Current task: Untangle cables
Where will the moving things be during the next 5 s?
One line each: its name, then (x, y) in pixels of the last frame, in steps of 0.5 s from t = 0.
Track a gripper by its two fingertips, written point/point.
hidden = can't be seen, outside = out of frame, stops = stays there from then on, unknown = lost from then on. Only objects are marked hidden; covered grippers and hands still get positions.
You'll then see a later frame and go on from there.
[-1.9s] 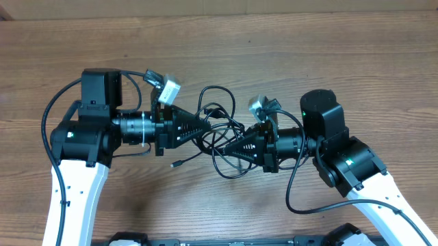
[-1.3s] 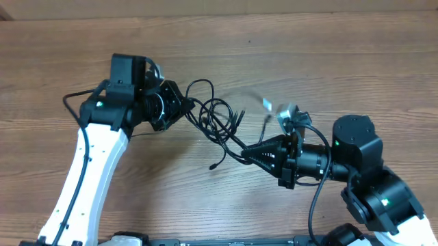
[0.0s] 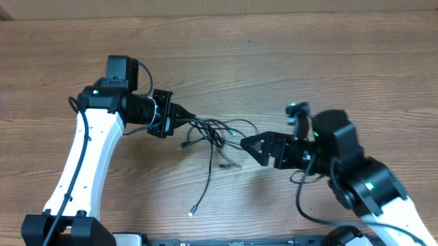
black cable with small black plug: (208, 149) (194, 146) (194, 146) (194, 146) (194, 146) (194, 143) (194, 140) (195, 136) (198, 132) (201, 129) (201, 134)
black cable with silver tip: (214, 132) (186, 122) (183, 122) (183, 122) (183, 122) (184, 120) (184, 119) (186, 115) (189, 111) (194, 108) (201, 110)
black cable with USB-A plug: (212, 135) (192, 129) (192, 129) (192, 129) (192, 129) (193, 126) (193, 123) (195, 120) (199, 116) (202, 114) (205, 118)
robot's left gripper: (193, 118)/(193, 116) (174, 140)/(180, 109) (151, 176)/(168, 151) (128, 194)/(142, 174) (171, 173)/(174, 165) (180, 157)/(185, 146) (182, 150)/(186, 138) (174, 143)/(178, 133) (182, 138)/(187, 126) (194, 116)/(196, 112) (193, 106)/(193, 106)
robot's right gripper: (243, 144)/(262, 145) (227, 158)/(246, 158) (234, 160)/(254, 161) (240, 158)/(262, 160) (241, 157)/(263, 159) (243, 157)/(265, 159) (243, 156)/(266, 159) (242, 156)/(265, 159) (241, 155)/(264, 158) (239, 151)/(261, 154) (234, 142)/(256, 142)

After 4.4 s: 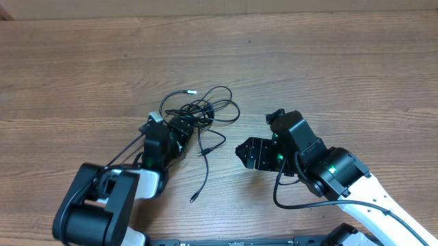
black cable with small black plug: (201, 128) (201, 133) (204, 145) (205, 145) (205, 145) (211, 137) (245, 121) (293, 113) (293, 113) (285, 121) (248, 134)
black cable with silver tip: (192, 108) (200, 110) (207, 122) (208, 123) (209, 124) (215, 118) (250, 104) (302, 94) (302, 94) (294, 100) (251, 118)
black cable with USB-A plug: (202, 113) (205, 117) (210, 133) (211, 134) (212, 135) (220, 126) (256, 110) (305, 105) (305, 105) (293, 114) (248, 131)
robot's left gripper: (188, 126)/(192, 117) (194, 104)/(194, 104) (201, 124)/(201, 124) (206, 126)/(206, 126) (206, 127)/(206, 126) (208, 125)/(208, 125) (170, 104)/(170, 104) (147, 103)/(147, 103) (178, 102)/(178, 97) (181, 115)/(188, 109) (184, 120)/(192, 115)
robot's right gripper: (239, 152)/(262, 155) (239, 149)/(262, 151) (209, 141)/(221, 133) (199, 129)/(212, 120) (199, 125)/(210, 118) (208, 113)/(208, 113) (302, 108)/(302, 108) (308, 93)/(308, 93) (285, 91)/(300, 90) (283, 110)/(297, 110) (236, 127)/(236, 127)

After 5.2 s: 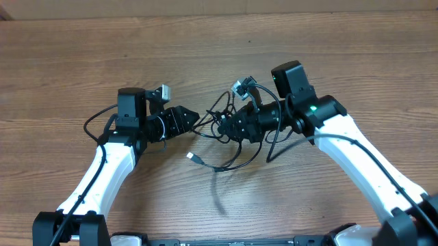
black cable with small black plug: (226, 141) (236, 141) (228, 138) (223, 130) (195, 135) (203, 131) (210, 133) (218, 135) (192, 138) (166, 141) (192, 129)
black cable with silver tip: (224, 128) (224, 135) (218, 135) (205, 122) (185, 113) (199, 115) (206, 117) (212, 119) (189, 121) (166, 124) (181, 116)
black cable with USB-A plug: (222, 139) (210, 139) (203, 138) (201, 135) (194, 131) (204, 125) (210, 127) (216, 128) (191, 131) (165, 134) (181, 128)
robot's left gripper: (188, 121)/(198, 116) (218, 125)/(227, 126) (225, 123)/(234, 123) (173, 136)/(173, 136) (173, 118)/(173, 118) (204, 107)/(204, 107) (208, 101)/(208, 102) (203, 88)/(203, 89) (136, 86)/(137, 86) (112, 84)/(112, 84) (150, 66)/(150, 66)
robot's right gripper: (221, 129)/(221, 129) (216, 120)/(216, 120) (212, 122)/(212, 122) (263, 99)/(263, 99) (268, 95)/(297, 103) (224, 119)/(249, 114) (207, 120)/(231, 119) (208, 116)/(232, 126) (253, 102)/(278, 116) (296, 99)/(316, 115) (281, 94)/(300, 105)

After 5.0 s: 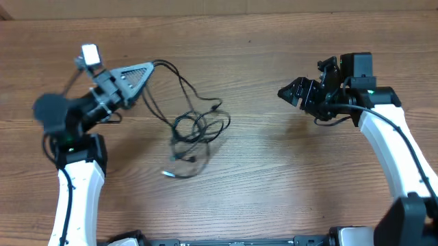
black cable with small black plug: (198, 126) (217, 125) (220, 125) (220, 125) (220, 125) (220, 124) (220, 121) (222, 112) (226, 84) (289, 66) (275, 111)
black cable with silver tip: (185, 115) (214, 147) (218, 151) (218, 151) (218, 151) (223, 148) (231, 144) (235, 135) (237, 123) (237, 118) (237, 118)
black cable with USB-A plug: (186, 126) (198, 131) (198, 133) (196, 132) (196, 132) (202, 132) (211, 133) (218, 134) (219, 128) stops
robot's left gripper: (152, 66)/(152, 66) (171, 127)/(185, 104) (160, 138)/(176, 122) (166, 133)/(172, 127) (168, 133)/(174, 127) (162, 146)/(184, 125) (189, 135)/(211, 131) (217, 142)/(239, 143) (231, 139)/(234, 138) (232, 142)/(234, 141) (230, 143)/(232, 142)
robot's right gripper: (280, 95)/(299, 106) (257, 112)/(278, 116) (232, 124)/(254, 130) (208, 118)/(221, 133) (196, 121)/(203, 138) (195, 116)/(195, 116) (218, 92)/(218, 93) (216, 69)/(216, 69) (222, 45)/(222, 45) outside outside

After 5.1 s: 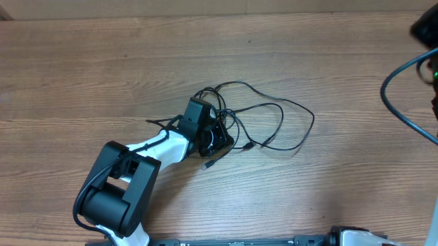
black cable with small black plug: (271, 118) (271, 118) (270, 118) (269, 117) (260, 119) (245, 127) (241, 133) (242, 139) (245, 137) (250, 132) (248, 145)
black cable with silver tip: (237, 118) (237, 118) (237, 118) (237, 118) (228, 116) (214, 112) (210, 111) (208, 114) (212, 119) (216, 123) (212, 126)
black cable with USB-A plug: (219, 126) (219, 126) (219, 126) (219, 126) (214, 123) (209, 118) (210, 118) (209, 122) (213, 126) (216, 128) (211, 132)
robot's left gripper: (230, 143)/(232, 142) (230, 143)/(231, 142) (229, 139)/(230, 139) (230, 139)/(230, 138) (229, 141)/(229, 141) (213, 128)/(213, 128) (210, 127)/(210, 127) (214, 131)/(214, 131) (215, 134)/(215, 134) (215, 133)/(215, 133) (212, 130)/(212, 130)
robot's right gripper: outside (318, 76)/(348, 100) (259, 128)/(281, 148) (264, 142)/(271, 154) (274, 153)/(274, 153) (269, 148)/(280, 161) (231, 132)/(251, 143) (212, 125)/(228, 124) (219, 127)/(219, 127) (305, 122)/(305, 122) (280, 123)/(293, 125)

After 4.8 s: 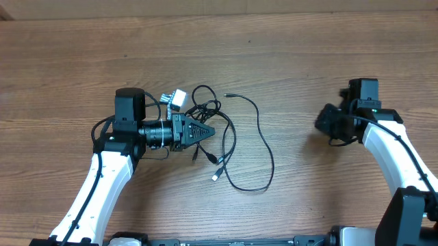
black cable with small black plug: (246, 141) (250, 151) (254, 158) (255, 163) (250, 167) (243, 161) (257, 146) hidden hidden (424, 113) (424, 114)
black cable with silver tip: (211, 122) (213, 132) (214, 138) (214, 141) (213, 142) (207, 148) (214, 141) (221, 133) stops
black cable with USB-A plug: (211, 128) (211, 138) (211, 144) (211, 146) (209, 145) (202, 152) (205, 156) stops
robot's left gripper: (213, 131)/(213, 131) (213, 132)/(213, 131) (215, 134)/(215, 134) (215, 136)/(215, 136) (205, 138)/(214, 117) (166, 158)/(188, 136) (158, 150)/(162, 145) (166, 153)/(189, 132) stops
robot's right gripper: (317, 123)/(319, 124) (249, 126)/(262, 117) (224, 145)/(231, 131) (222, 147)/(226, 138) (231, 140)/(231, 140) (246, 139)/(246, 139) (265, 87)/(265, 86) (263, 78)/(263, 78) outside outside outside

